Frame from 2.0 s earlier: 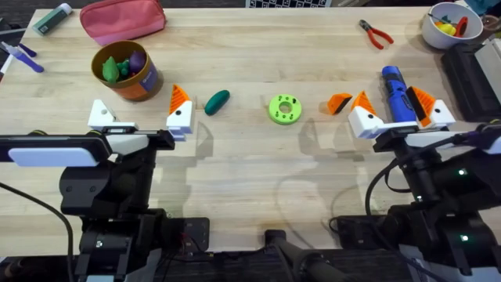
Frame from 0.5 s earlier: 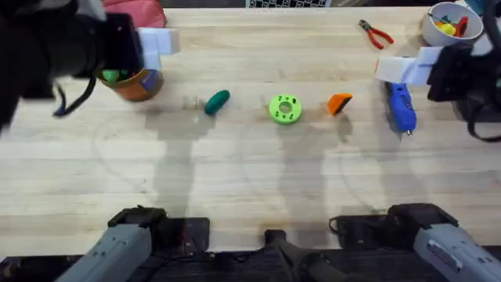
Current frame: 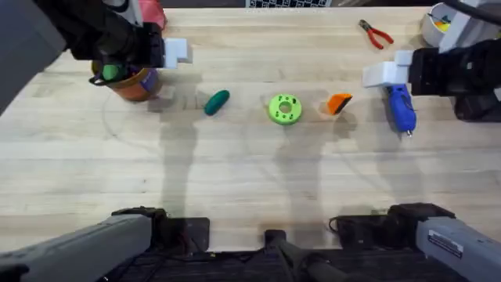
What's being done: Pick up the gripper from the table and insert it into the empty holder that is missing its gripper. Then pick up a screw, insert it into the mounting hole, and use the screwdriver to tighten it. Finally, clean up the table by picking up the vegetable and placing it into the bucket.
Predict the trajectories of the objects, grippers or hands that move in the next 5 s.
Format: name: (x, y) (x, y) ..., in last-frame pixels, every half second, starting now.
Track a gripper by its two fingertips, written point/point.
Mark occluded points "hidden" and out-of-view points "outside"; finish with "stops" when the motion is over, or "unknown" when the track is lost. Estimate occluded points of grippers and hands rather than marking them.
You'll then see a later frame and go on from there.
left gripper: (116, 63)/(182, 60) (174, 67)/(218, 92) (189, 80)/(226, 108) (198, 87)/(223, 111) (206, 92)/(216, 107) (200, 84)/(214, 97) (180, 77)/(210, 91) (155, 88)/(210, 112) (153, 81)/(215, 102) (152, 73)/(217, 92) (139, 46)/(216, 57)

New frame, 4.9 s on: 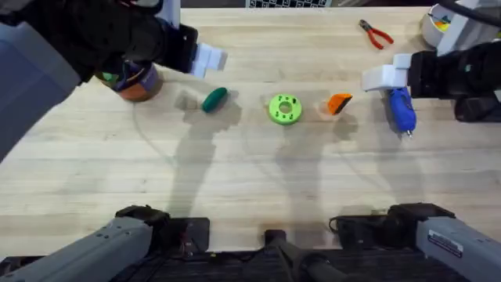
left gripper: (142, 52)/(218, 64) (124, 23)/(207, 26) (102, 48)/(189, 56) (132, 80)/(211, 94) (139, 78)/(222, 101) (175, 87)/(246, 136) (201, 108)/(254, 159) stops

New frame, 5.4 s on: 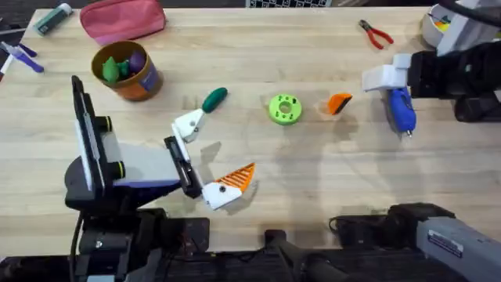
orange gripper fingertip with black pad: (339, 103) (339, 103) (339, 103) (339, 103) (339, 103) (338, 104) (338, 100) (340, 91) (305, 57) (272, 81) (263, 101)
right gripper: (369, 85)/(444, 89) (350, 89)/(408, 85) (333, 94)/(377, 83) (328, 102)/(366, 93) (325, 107)/(358, 98) (327, 107)/(350, 103) (334, 101)/(346, 102) (337, 90)/(348, 94) (303, 56)/(311, 67) (277, 81)/(283, 94) (273, 99)/(278, 110)

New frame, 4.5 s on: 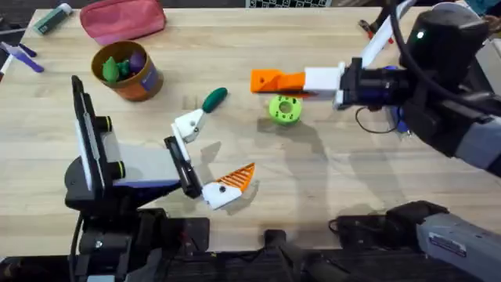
orange gripper fingertip with black pad: (272, 81) (263, 101) (256, 115) (233, 121) (225, 125) (224, 125) (221, 126) (220, 127) stops
right gripper: (277, 81)/(283, 94) (273, 99)/(278, 110) (264, 111)/(269, 123) (240, 117)/(245, 128) (232, 119)/(238, 131) (231, 120)/(237, 132) (228, 120)/(234, 132) (227, 121)/(232, 133) stops

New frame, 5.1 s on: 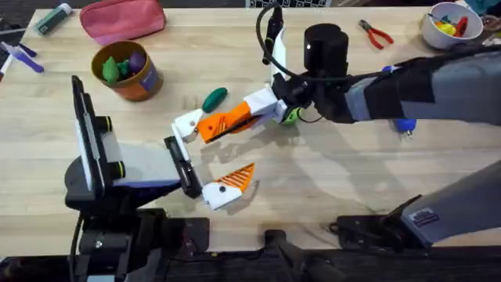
orange gripper fingertip with black pad: (217, 126) (216, 124) (212, 124) (208, 124) (205, 125) (204, 125) (204, 125) (205, 125) stops
left gripper: (203, 111)/(254, 162) (203, 111)/(254, 162) (202, 111)/(254, 162) (202, 111)/(254, 161) (201, 110)/(254, 161) (201, 110)/(254, 161) (201, 110)/(254, 161) (218, 116)/(254, 161) (231, 121)/(254, 162) stops
right gripper: (223, 120)/(229, 132) (221, 118)/(228, 131) (217, 118)/(223, 131) (212, 117)/(219, 131) (208, 117)/(215, 131) (207, 117)/(214, 131) (207, 117)/(214, 131) (201, 114)/(215, 131) (219, 99)/(239, 118) (263, 77)/(294, 93) (279, 80)/(324, 90)

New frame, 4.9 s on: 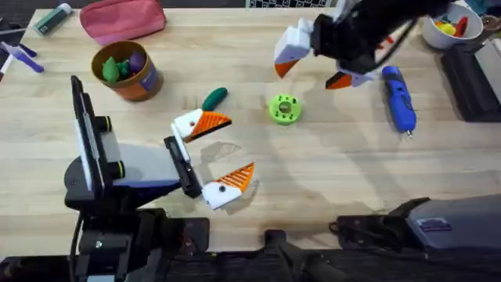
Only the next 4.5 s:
right gripper: (280, 78)/(326, 87) (272, 89)/(312, 104) (276, 91)/(310, 107) (279, 95)/(307, 109) (279, 98)/(304, 110) (280, 99)/(300, 108) (285, 99)/(299, 106) (290, 100)/(296, 104) stops

